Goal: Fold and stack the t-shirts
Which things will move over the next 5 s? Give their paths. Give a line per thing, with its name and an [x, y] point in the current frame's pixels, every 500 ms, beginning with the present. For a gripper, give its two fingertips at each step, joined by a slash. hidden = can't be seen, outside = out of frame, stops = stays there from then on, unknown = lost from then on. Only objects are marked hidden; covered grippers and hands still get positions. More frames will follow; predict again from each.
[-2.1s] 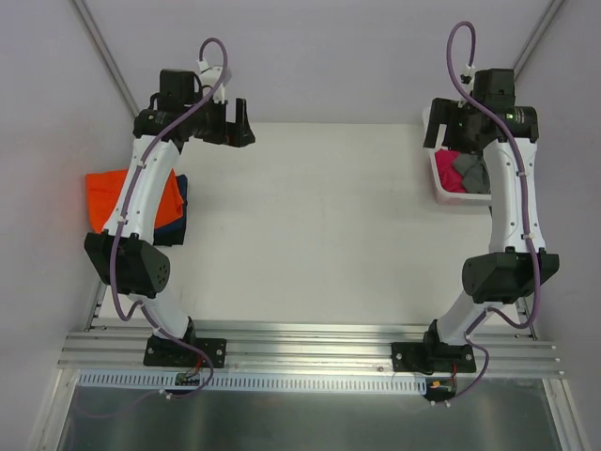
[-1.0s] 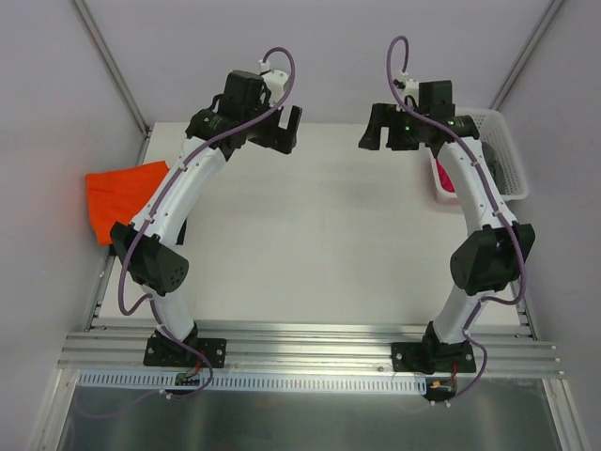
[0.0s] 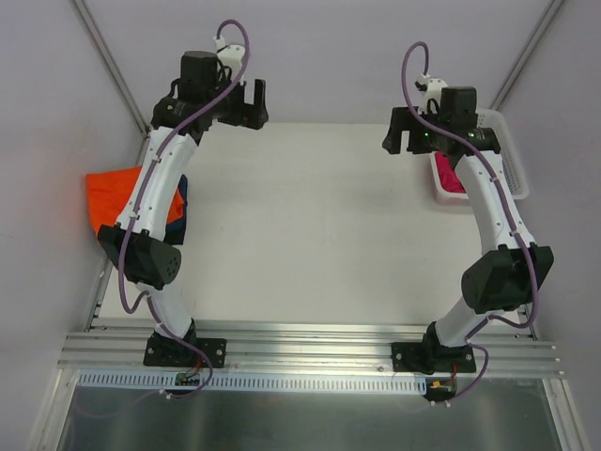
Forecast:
dark grey t-shirt: [478, 169] [478, 169] [478, 169] [478, 169] [478, 169] [478, 169] [466, 160] [367, 128] [343, 207] stops
robot's left gripper: [236, 109]/[269, 117] [244, 141]/[275, 155] [237, 138]/[268, 155] [241, 141]/[272, 159] [253, 146]/[281, 166] [251, 145]/[280, 164] [253, 145]/[282, 165] [248, 146]/[277, 165] [235, 141]/[266, 157] [226, 134]/[259, 149] [216, 133]/[251, 148]
robot's right gripper: [383, 144]/[413, 142] [418, 136]/[449, 135] [433, 157]/[461, 157] [437, 155]/[462, 160] [464, 128]/[488, 141] [463, 166]/[486, 171] [470, 151]/[470, 151] [386, 116]/[387, 116] [373, 166]/[394, 166] [343, 180]/[358, 179] [338, 179]/[351, 177]

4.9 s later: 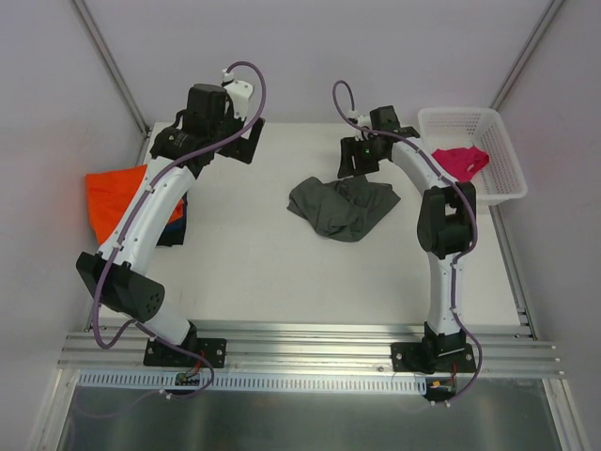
dark grey t-shirt: [343, 207] [343, 207] [340, 197] [332, 171] [321, 196] [323, 224] [330, 235] stops
robot's left gripper: [216, 133]/[251, 148] [215, 133]/[251, 148] [209, 136]/[244, 151] [148, 127]/[187, 127] [144, 121]/[184, 118] [148, 121]/[187, 118] [148, 122]/[187, 118] [142, 125]/[183, 121] [143, 129]/[183, 126] [146, 135]/[185, 132] [153, 135]/[192, 132]
robot's right gripper: [339, 177]/[353, 175] [339, 183]/[351, 181] [350, 186]/[350, 186] [354, 115]/[354, 115] [343, 118]/[343, 118] [367, 201]/[382, 194] [315, 192]/[327, 183] [298, 216]/[306, 205] [290, 226]/[296, 215] [300, 210]/[302, 205] [304, 190]/[309, 182]

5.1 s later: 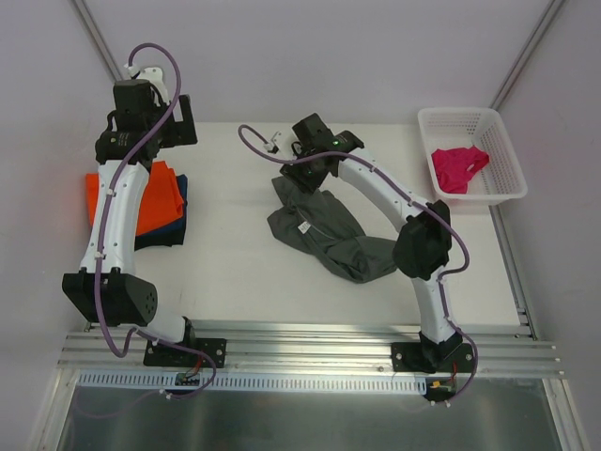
robot's right gripper: [303, 191]/[310, 181] [296, 210]/[302, 201] [295, 206]/[295, 206] [316, 185]/[316, 185] [367, 156]/[382, 144] [306, 205]/[316, 194] [288, 217]/[296, 207] [286, 219]/[294, 209] [286, 205]/[293, 194] [293, 212]/[299, 202] [304, 207]/[305, 206]

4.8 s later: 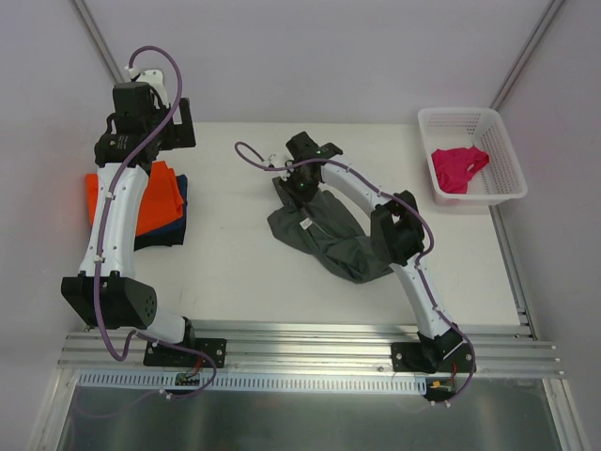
dark grey t-shirt: [332, 234] [335, 230] [338, 228] [340, 230] [341, 231] [341, 231] [341, 231] [341, 237] stops
robot's left gripper: [151, 136]/[190, 134] [157, 137]/[195, 135] [162, 137]/[199, 135] [161, 136]/[199, 134] [177, 131]/[214, 131] [186, 137]/[222, 143] [192, 130]/[229, 138] [200, 129]/[236, 137] [203, 128]/[239, 138] [206, 128]/[241, 139] [211, 128]/[247, 140]
robot's right gripper: [299, 207]/[300, 206] [322, 185]/[323, 185] [360, 178]/[361, 177] [382, 196]/[382, 196] [366, 195]/[379, 184] [341, 183]/[355, 176] [332, 183]/[346, 177] [336, 203]/[346, 200] [333, 188]/[345, 183] [323, 185]/[337, 181] [324, 183]/[327, 182]

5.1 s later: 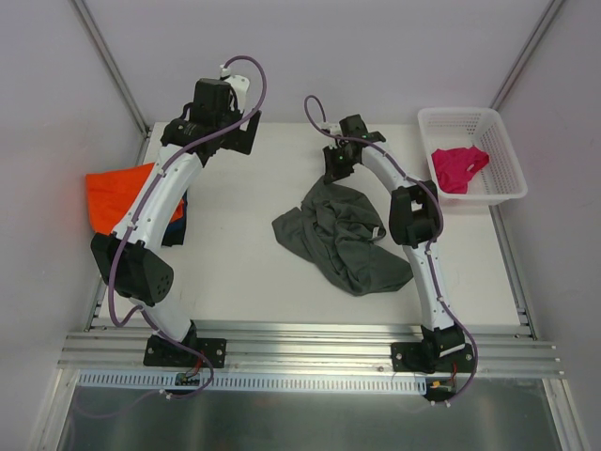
dark grey t-shirt: [342, 241] [343, 235] [348, 215] [357, 209] [369, 203] [375, 203] [379, 199] stops
robot's left gripper: [211, 129]/[247, 141] [214, 130]/[249, 142] [252, 152]/[281, 160] [272, 164]/[298, 168] [274, 165]/[300, 168] [297, 187]/[318, 186] [321, 200]/[338, 199] [330, 195]/[346, 195] [330, 201]/[344, 201] [332, 206]/[344, 205] [329, 200]/[345, 200]
robot's right gripper: [325, 183]/[326, 183] [339, 165]/[339, 165] [359, 131]/[359, 131] [384, 116]/[384, 116] [415, 91]/[415, 91] [417, 99]/[417, 99] [426, 86]/[426, 86] stops

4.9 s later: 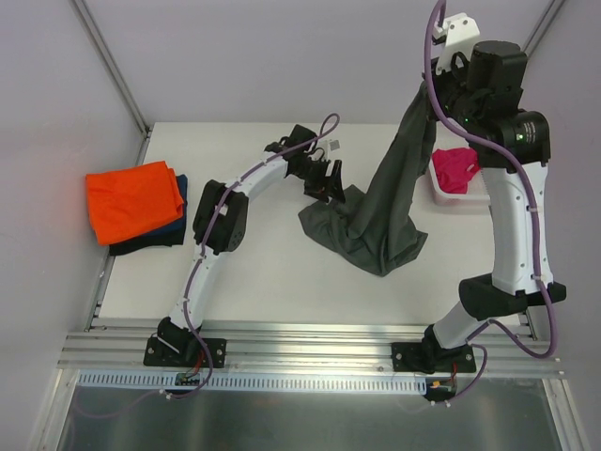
robot's left gripper: [330, 201]/[345, 201] [331, 203]/[346, 203] [336, 206]/[351, 207] [336, 205]/[351, 206] [333, 202]/[346, 203] [332, 208]/[344, 208] [334, 208]/[342, 208] [335, 208]/[341, 208] [338, 210]/[343, 210] [341, 211]/[343, 211] [336, 203]/[337, 203]

